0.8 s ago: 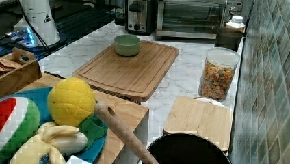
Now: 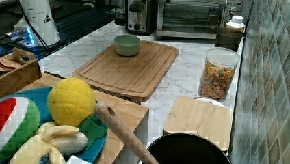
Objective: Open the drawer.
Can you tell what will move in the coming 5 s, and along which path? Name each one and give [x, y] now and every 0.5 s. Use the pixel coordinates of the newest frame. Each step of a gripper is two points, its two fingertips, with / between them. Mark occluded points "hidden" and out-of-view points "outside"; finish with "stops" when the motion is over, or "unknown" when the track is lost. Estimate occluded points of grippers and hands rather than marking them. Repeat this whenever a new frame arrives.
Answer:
wooden drawer with black handle: [92, 94] [92, 94] [92, 94] [92, 94] [92, 94] [92, 94] [92, 94] [92, 94] [92, 94] [92, 93] [97, 89]
robot gripper: outside outside [123, 39]/[144, 33] [115, 48]/[136, 41] [102, 62]/[123, 55] [91, 74]/[112, 67] [89, 81]/[110, 75] [87, 87]/[108, 82] [85, 92]/[106, 88] [85, 93]/[105, 92] [94, 86]/[114, 86]

